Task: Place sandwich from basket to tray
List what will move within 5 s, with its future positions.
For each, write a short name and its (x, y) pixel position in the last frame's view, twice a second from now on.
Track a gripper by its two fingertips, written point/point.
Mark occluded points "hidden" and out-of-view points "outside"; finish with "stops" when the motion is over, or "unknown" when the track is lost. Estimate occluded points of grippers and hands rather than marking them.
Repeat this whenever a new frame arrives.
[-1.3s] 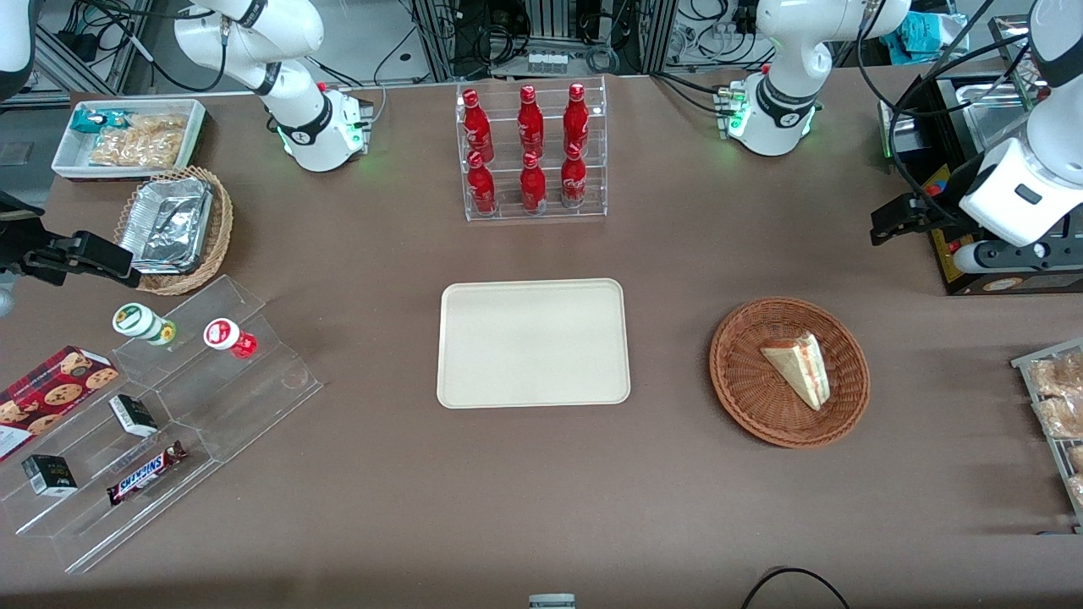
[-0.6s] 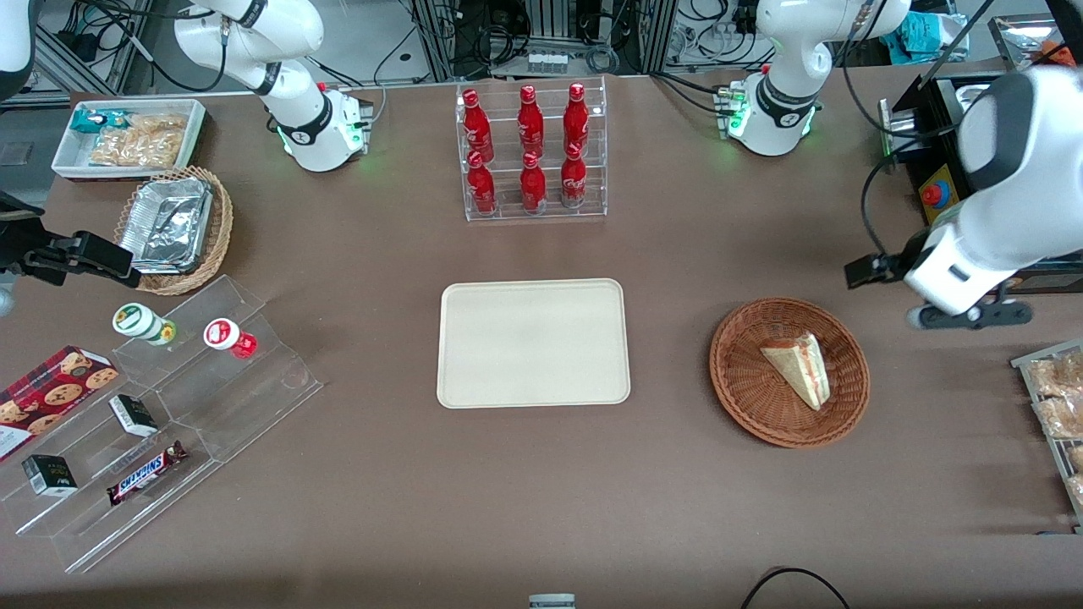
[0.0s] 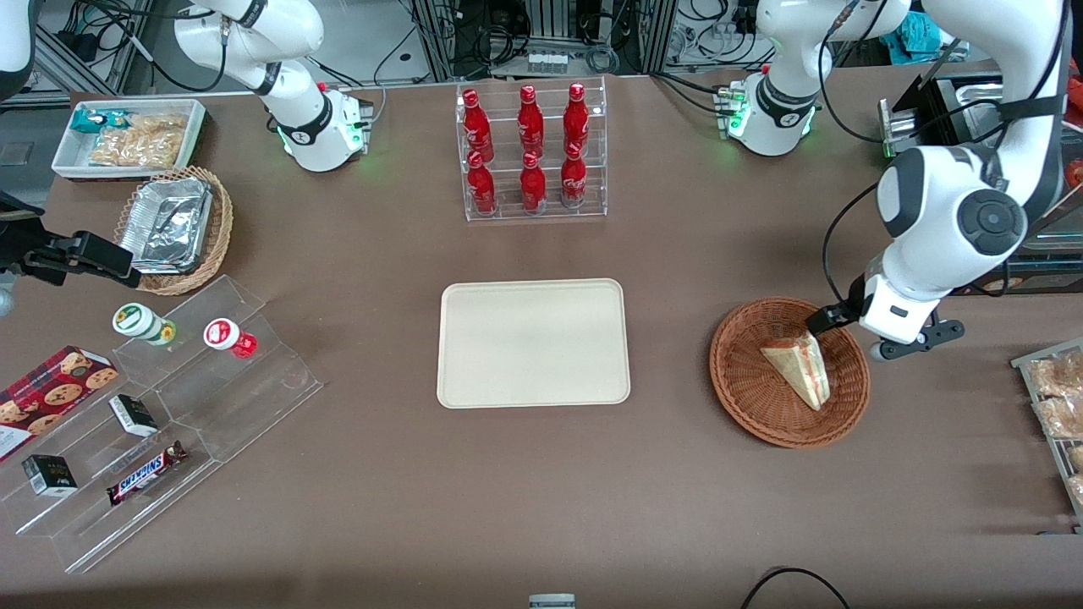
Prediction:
triangular sandwich: (800, 367) (800, 367) (800, 367) (782, 346) (745, 330) (627, 331) (546, 333) (536, 337) stops
gripper: (815, 331)/(861, 316) (801, 363)/(832, 333) (785, 367)/(812, 339) (801, 353)/(810, 344) (744, 312)/(752, 309) (616, 309)/(627, 307) (538, 304)/(548, 303) (531, 317)/(540, 316) (513, 323)/(549, 320) (533, 287)/(584, 281) (615, 296)/(668, 283)

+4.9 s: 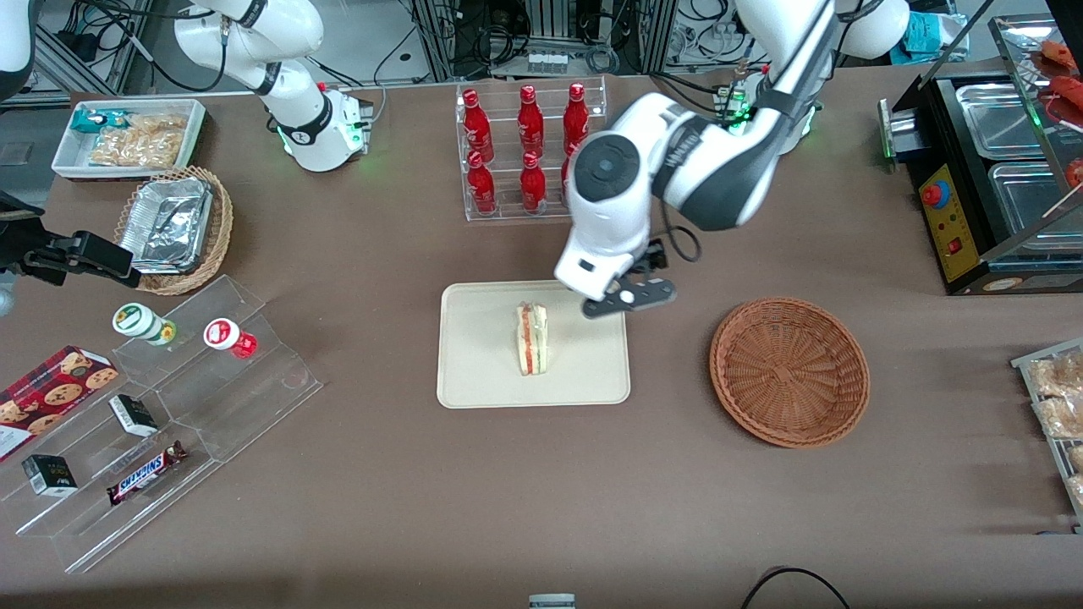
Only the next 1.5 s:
gripper: (592, 289)/(644, 276) (696, 289)/(752, 280) (803, 242)/(865, 239) (884, 213)/(954, 213)

